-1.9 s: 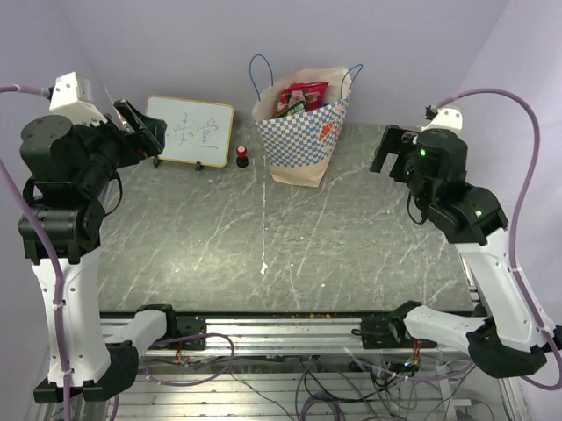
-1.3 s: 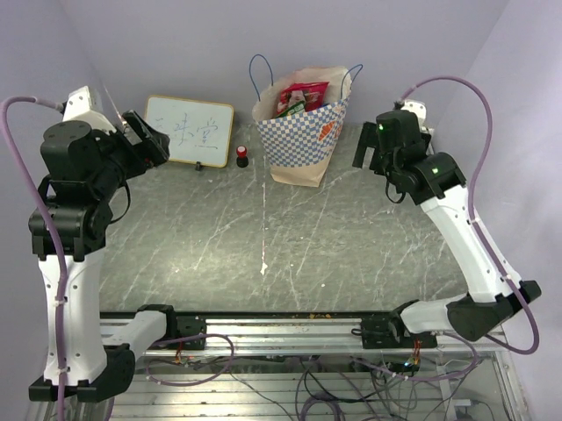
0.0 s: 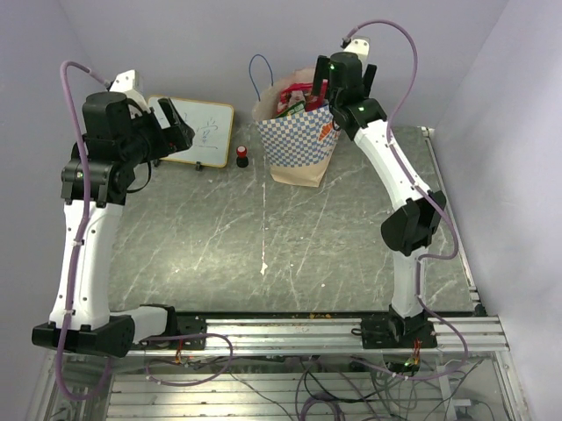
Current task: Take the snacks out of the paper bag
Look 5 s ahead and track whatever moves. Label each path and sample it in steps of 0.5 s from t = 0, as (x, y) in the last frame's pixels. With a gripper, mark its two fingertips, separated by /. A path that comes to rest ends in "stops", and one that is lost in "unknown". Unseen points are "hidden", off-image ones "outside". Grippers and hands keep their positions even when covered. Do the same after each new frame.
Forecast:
blue checkered paper bag: (301, 127) (301, 127) (299, 126) (301, 127) (301, 127) (301, 127) (299, 126) (302, 130) (319, 144) (326, 150) (330, 155)
large red snack packet: (303, 103) (303, 103) (301, 102) (303, 102) (303, 103) (303, 103) (301, 103) (309, 105) (334, 122) (339, 130) (343, 134)
green Fox's candy packet: (292, 116) (292, 116) (292, 116) (292, 116) (292, 116) (292, 116) (292, 116) (298, 118) (316, 132) (322, 138) (325, 143)
blue M&M's packet: hidden hidden (321, 112) hidden hidden hidden (322, 112) (329, 122) (350, 147) (354, 155) (358, 159)
robot's left gripper: (160, 140)/(192, 131) (151, 131)/(186, 126) (133, 122)/(172, 115) (149, 129)/(184, 121) (170, 134)/(200, 124) (176, 128)/(206, 119) (176, 124)/(207, 117) (182, 127)/(211, 118) (194, 137)/(220, 127) (221, 155)/(237, 141) (266, 122)/(285, 111)
robot's right gripper: (323, 82)/(355, 88) (336, 80)/(340, 81) (341, 91)/(342, 92) (354, 106)/(356, 106) (342, 103)/(367, 109) (328, 89)/(356, 96) (347, 93)/(348, 93) (353, 111)/(354, 111) (367, 140)/(369, 140) (391, 165)/(393, 165) (395, 169)/(396, 169)

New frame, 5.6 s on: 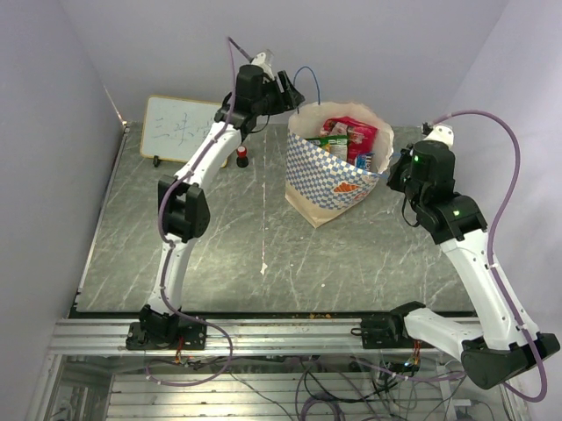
blue checkered paper bag: (335, 161) (335, 161) (329, 171) (278, 192) (257, 198) (253, 198) (252, 198) (253, 197) (254, 197) (219, 198) (213, 195)
large red snack packet: (348, 139) (348, 139) (335, 147) (272, 167) (246, 171) (242, 171) (243, 171) (245, 171) (247, 171) (220, 167) (212, 167)
green Fox's candy packet: (328, 148) (328, 148) (317, 162) (261, 186) (238, 195) (234, 196) (235, 195) (238, 193) (240, 191) (206, 187) (195, 187)
orange Fox's candy packet: hidden hidden (313, 171) (260, 197) (238, 206) (235, 207) (236, 206) (239, 205) (241, 204) (204, 200) (191, 203)
blue M&M's packet: (363, 164) (363, 164) (352, 171) (294, 184) (275, 186) (272, 186) (272, 186) (272, 185) (273, 185) (242, 188) (232, 189)
robot's left gripper: (290, 103)/(306, 100) (312, 85)/(313, 85) (291, 103)/(291, 103) (221, 143)/(221, 143) (202, 160)/(206, 158) (187, 162)/(200, 155) (194, 162)/(211, 153) (196, 155)/(203, 151) (198, 144)/(198, 144) (178, 120)/(178, 120) (188, 124)/(188, 124)
robot's right gripper: (393, 167)/(394, 167) (395, 165)/(397, 165) (386, 164)/(387, 164) (329, 164)/(330, 164) (317, 165)/(318, 165) (304, 168)/(315, 170) (292, 159)/(303, 166) (292, 150)/(297, 153) (285, 150)/(286, 151) (249, 167)/(249, 168) (281, 142)/(302, 160)

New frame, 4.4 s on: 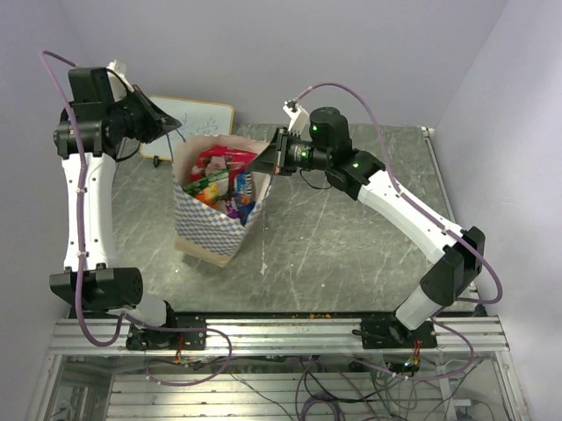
green Fox's candy packet: (207, 187) (196, 187) (194, 188) (204, 191) (214, 194) (212, 195) (214, 195) (212, 194) (218, 195) stops
orange Fox's candy packet: (206, 200) (191, 203) (189, 204) (199, 208) (208, 213) (206, 212) (208, 214) (207, 212) (213, 213) (215, 214) (218, 215)
blue M&M's packet: (243, 188) (232, 189) (231, 190) (236, 193) (241, 196) (239, 196) (241, 196) (238, 194) (240, 197) stops
robot's left gripper: (179, 122)/(179, 122) (187, 123)/(187, 123) (189, 133)/(189, 133) (191, 128)/(191, 128) (216, 141)/(216, 141) (216, 147)/(216, 147) (216, 143)/(216, 143) (221, 142)/(221, 142) (222, 138)/(222, 138) stops
robot's right gripper: (249, 167)/(250, 167) (271, 151)/(293, 165) (313, 106)/(322, 139) (317, 119)/(334, 144) (324, 171)/(350, 180) (278, 197)/(303, 200) (278, 168)/(309, 164) (244, 165)/(275, 150) (237, 185)/(260, 160) (228, 179)/(246, 157) (227, 186)/(239, 164)

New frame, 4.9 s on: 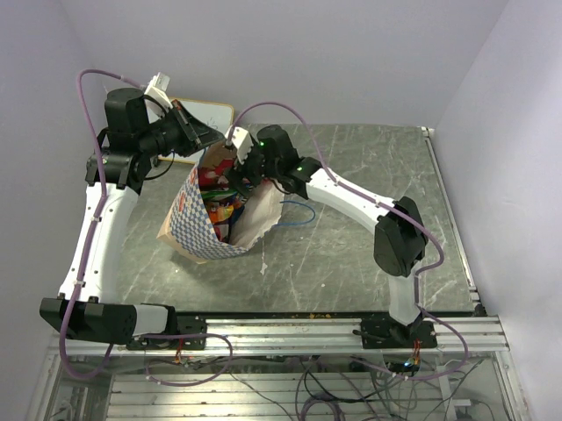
large red snack packet: (228, 175) (228, 176) (231, 174) (252, 164) (312, 128) (386, 127) (393, 148) (380, 169) (376, 172) (372, 175) (371, 176)
green Fox's candy packet: (220, 196) (219, 196) (219, 199) (219, 199) (218, 199) (217, 199) (219, 198) (225, 200) (229, 201) (233, 202) (235, 204)
orange Fox's candy packet: (218, 215) (217, 216) (217, 218) (217, 220) (216, 221) (215, 220) (216, 220) (223, 220) (229, 221) (234, 222) (233, 225)
blue M&M's packet: (241, 198) (242, 198) (245, 200) (241, 196) (242, 191) (242, 190) (240, 187) (243, 188) (246, 190) (249, 192) (251, 192)
robot's left gripper: (223, 136)/(223, 136) (219, 134)/(219, 134) (209, 132)/(209, 132) (208, 132)/(208, 132) (208, 132)/(208, 132) (210, 133)/(210, 133) (219, 128)/(219, 128) (219, 109)/(219, 109) (217, 108)/(217, 108) (217, 114)/(217, 114) (238, 143)/(238, 143)
robot's right gripper: (228, 185)/(241, 163) (227, 180)/(231, 172) (233, 175)/(234, 174) (258, 152)/(259, 151) (326, 110)/(328, 109) (403, 118)/(404, 118) (402, 153)/(403, 152) (343, 172)/(357, 168) (328, 172)/(355, 168) (322, 166)/(353, 165) (286, 186)/(311, 174)

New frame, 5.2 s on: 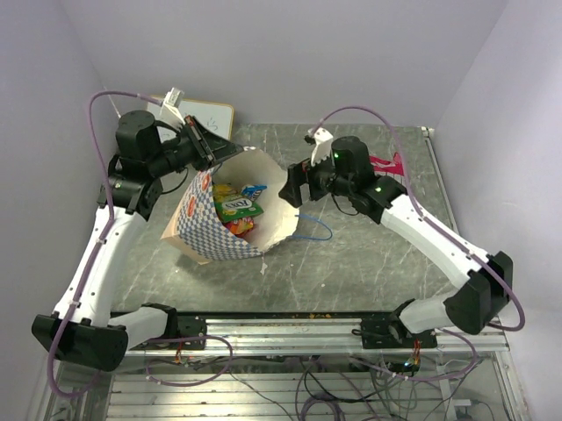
blue checkered paper bag: (231, 207) (229, 206) (228, 206) (222, 204) (221, 211) (223, 216) stops
orange Fox's candy packet: (232, 226) (232, 226) hidden (234, 225) (229, 226) (222, 226) (220, 226) stops
blue M&M's packet: (251, 192) (251, 192) (255, 192) (255, 195) (257, 200) (262, 203) (262, 203) (262, 203) (262, 203) hidden hidden
robot's left gripper: (242, 148)/(242, 148) (247, 150)/(247, 150) (244, 124)/(244, 124) (241, 120)/(241, 120) (239, 150)/(239, 150) (221, 163)/(221, 163) (220, 178)/(220, 178) (226, 177)/(226, 177) (226, 176)/(226, 176) (227, 175)/(227, 175) (226, 182)/(226, 182)
robot's right gripper: (280, 194)/(304, 180) (285, 219)/(306, 221) (275, 224)/(275, 224) (255, 234)/(256, 234) (263, 254)/(265, 254) (279, 238)/(300, 227) (287, 222)/(309, 205) (257, 235)/(266, 209) (246, 233)/(249, 209) (238, 228)/(240, 206) (234, 210)/(237, 195)

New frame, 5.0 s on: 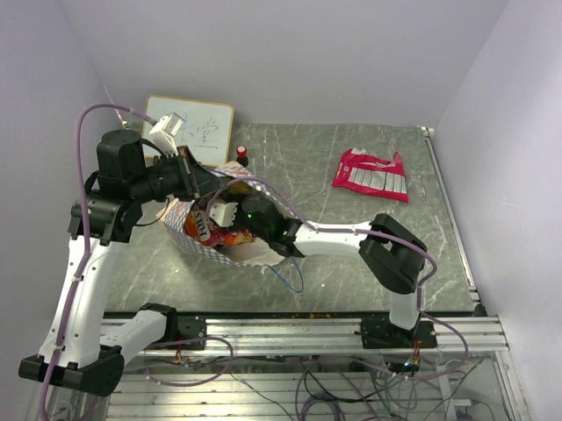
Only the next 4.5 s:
green Fox's candy packet: (238, 208) (237, 204) (237, 202) (313, 176) (394, 146) (385, 154) (369, 167) (368, 177) stops
robot's left gripper: (225, 183)/(225, 183) (221, 184)/(221, 184) (225, 176)/(225, 176) (227, 176)/(227, 176) (225, 178)/(225, 178) (224, 185)/(224, 185) (215, 187)/(215, 187) (216, 187)/(216, 187) (230, 189)/(230, 189) (237, 191)/(237, 191)
robot's right gripper: (233, 209)/(237, 195) (237, 203)/(238, 202) (249, 200)/(250, 199) (327, 169)/(329, 168) (402, 145)/(403, 145) (397, 149)/(398, 149) (360, 165)/(361, 165) (351, 174)/(364, 173) (337, 169)/(363, 168) (265, 227)/(277, 207)

